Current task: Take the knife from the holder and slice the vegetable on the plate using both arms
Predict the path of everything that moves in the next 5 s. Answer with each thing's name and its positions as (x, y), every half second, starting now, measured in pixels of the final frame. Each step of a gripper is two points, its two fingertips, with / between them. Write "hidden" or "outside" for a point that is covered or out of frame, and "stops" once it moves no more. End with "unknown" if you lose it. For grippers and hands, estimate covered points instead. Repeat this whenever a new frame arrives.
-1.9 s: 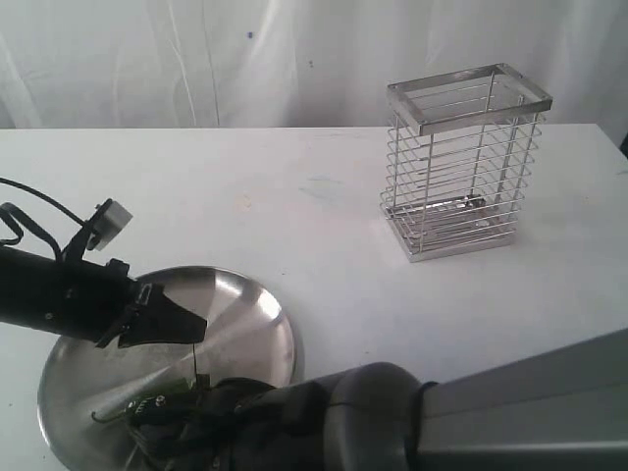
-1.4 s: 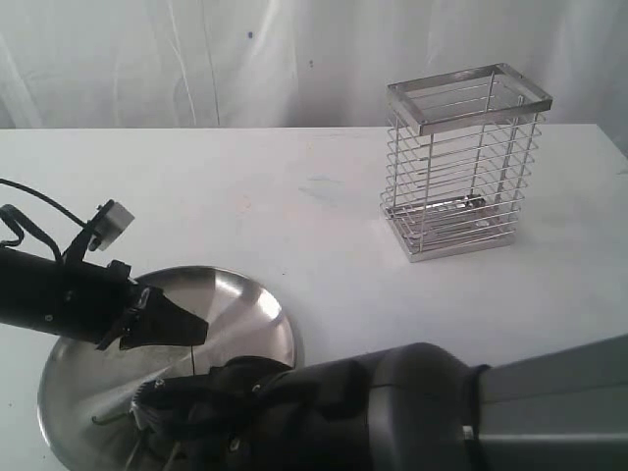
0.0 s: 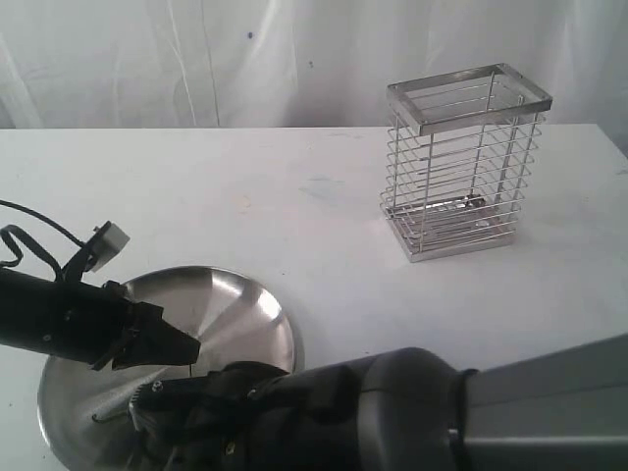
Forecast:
small green cucumber: (165, 402) (165, 402) (165, 402) (167, 403) (167, 403) (167, 403) (167, 403) (165, 403) (156, 410) (149, 416) (147, 416)
robot's left gripper: (197, 354)/(199, 353) (196, 363)/(198, 362) (188, 381)/(190, 379) (188, 379)/(191, 378) (191, 324)/(193, 323) (197, 334)/(199, 333) (210, 358)/(213, 358) (207, 369)/(209, 368) (204, 382)/(207, 382) (191, 401)/(194, 400) (193, 402)/(196, 402)

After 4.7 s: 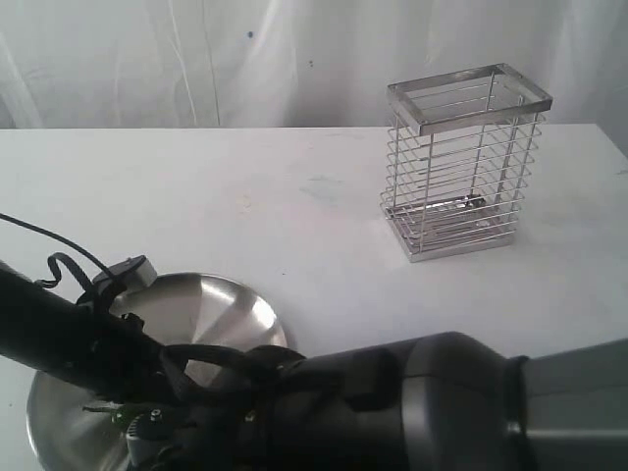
black knife: hidden hidden hidden (243, 395) (283, 351) (238, 319) (297, 319) (293, 307) (290, 288) (254, 308) (221, 346)
small green cucumber: (147, 417) (147, 416) (147, 417) (147, 418) (149, 419) (150, 420) (150, 420) (163, 387) (177, 359) (188, 330) (196, 303)
cucumber slice: hidden hidden hidden hidden hidden hidden (275, 365) (279, 350) (279, 341) hidden hidden
round steel plate: (157, 382) (157, 382) (157, 382) (157, 382) (157, 382) (157, 382) (157, 382) (165, 368) (168, 363) stops
robot's left gripper: (191, 404)/(194, 403) (197, 395)/(200, 394) (207, 319)/(209, 318) (170, 246)/(173, 245) (112, 395)/(112, 400) (117, 408)/outside (147, 389)/(134, 454) (168, 341)/(175, 387) (164, 314)/(182, 351) (136, 205)/(169, 228) (147, 216)/(151, 216)
robot's right gripper: outside outside outside outside (281, 428)/(305, 422) (245, 398)/(268, 392) (313, 391)/(334, 383) (308, 379)/(329, 372) (299, 360)/(320, 355) (258, 359)/(281, 360) (169, 454)/(196, 455)

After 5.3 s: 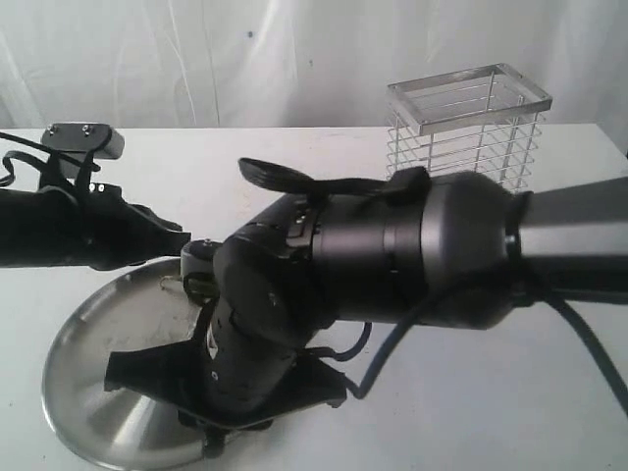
black knife: (212, 363) (211, 339) (304, 316) (381, 296) (393, 284) (384, 281) (368, 269) (353, 257) (350, 256) (340, 257) (300, 287)
small green cucumber: (201, 287) (196, 285) (202, 285) (206, 285) (206, 282) (201, 289) (183, 316) (165, 342) stops
robot's left gripper: (177, 232)/(180, 232) (167, 272)/(169, 272) (159, 281)/(161, 281) (191, 241)/(198, 284) (209, 255)/(209, 302) (208, 264)/(208, 291) (184, 305)/(184, 330) (160, 335)/(171, 357) (155, 340)/(176, 377) (149, 288)/(171, 332) (89, 216)/(92, 217)
robot's right gripper: (196, 424)/(221, 426) (199, 397)/(222, 399) (298, 351)/(320, 348) (412, 359)/(431, 353) (408, 340)/(427, 336) (403, 338)/(422, 335) (369, 305)/(387, 304) (363, 311)/(382, 312) (359, 311)/(378, 311) (358, 310)/(377, 311) (262, 356)/(284, 354)

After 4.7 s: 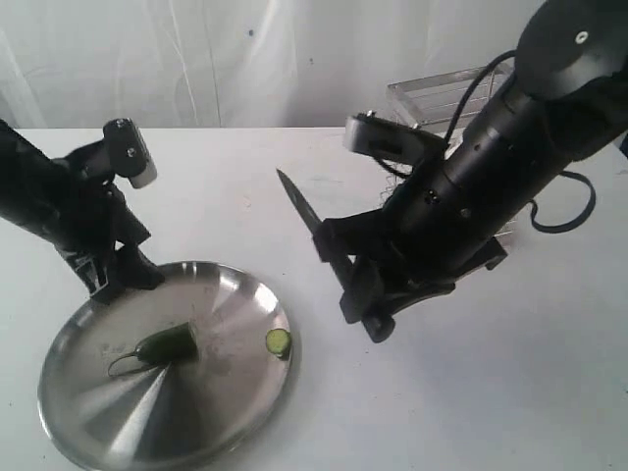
black knife: (334, 257) (278, 307) (222, 358) (198, 381) (196, 386) (194, 391) (194, 392) (196, 392) (198, 392) (200, 394) hidden
robot's left gripper: (142, 243)/(165, 284) (44, 223)/(47, 222) (76, 234)/(78, 232) (98, 195)/(100, 193) (137, 210)/(139, 209) (189, 249)/(190, 248) (196, 275)/(198, 274) (185, 296)/(187, 295) (184, 297)/(186, 296) (195, 322)/(197, 321) (195, 326)/(197, 325)
robot's right gripper: (343, 316)/(362, 315) (214, 417)/(239, 413) (182, 425)/(207, 421) (175, 454)/(200, 451) (171, 467)/(195, 464) (171, 467)/(195, 464) (168, 462)/(192, 460) (168, 463)/(192, 460) (170, 460)/(194, 457) (177, 456)/(201, 453) outside

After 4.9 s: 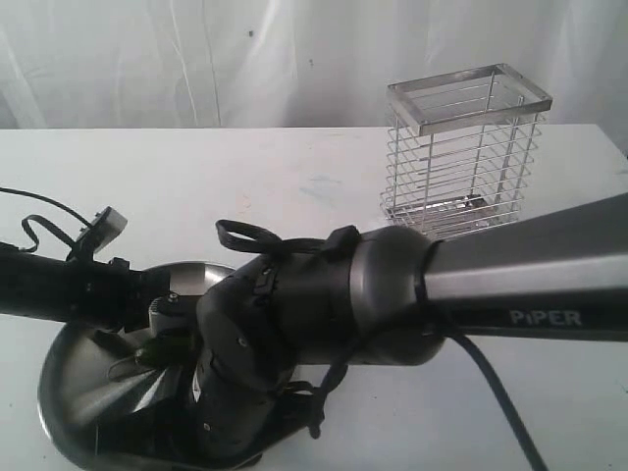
black knife: hidden hidden hidden hidden hidden hidden hidden hidden hidden (212, 347) (160, 298)
small green cucumber: (165, 350) (172, 368) hidden hidden (200, 359) (199, 359) (199, 359) (198, 367) (196, 373) hidden (181, 400)
robot's left gripper: (195, 326)/(197, 325) (194, 327)/(196, 325) (203, 308)/(205, 306) (201, 275)/(202, 274) (199, 252)/(200, 251) (225, 303)/(226, 302) (222, 327)/(224, 326) (213, 342)/(216, 341) (220, 325)/(223, 324) (153, 188)/(155, 186) (99, 141)/(101, 139)
robot's right gripper: outside/(211, 469) outside outside outside outside outside outside outside outside (208, 433)/(233, 433) (117, 322)/(138, 330)

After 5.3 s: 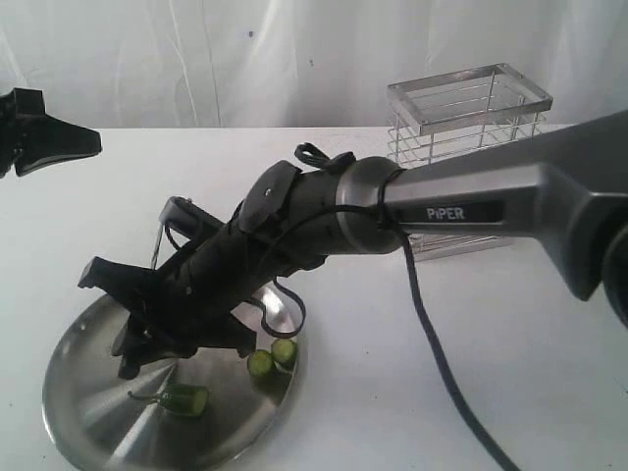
black knife: (142, 304) (131, 315) (120, 327) stops
robot's left gripper: (97, 144)/(99, 142) (101, 147)/(103, 145) (9, 77)/(11, 74) outside outside outside outside outside outside outside outside
robot's right gripper: (110, 351)/(130, 358) (97, 346)/(142, 363) (319, 81)/(319, 81) outside outside outside outside outside outside stops

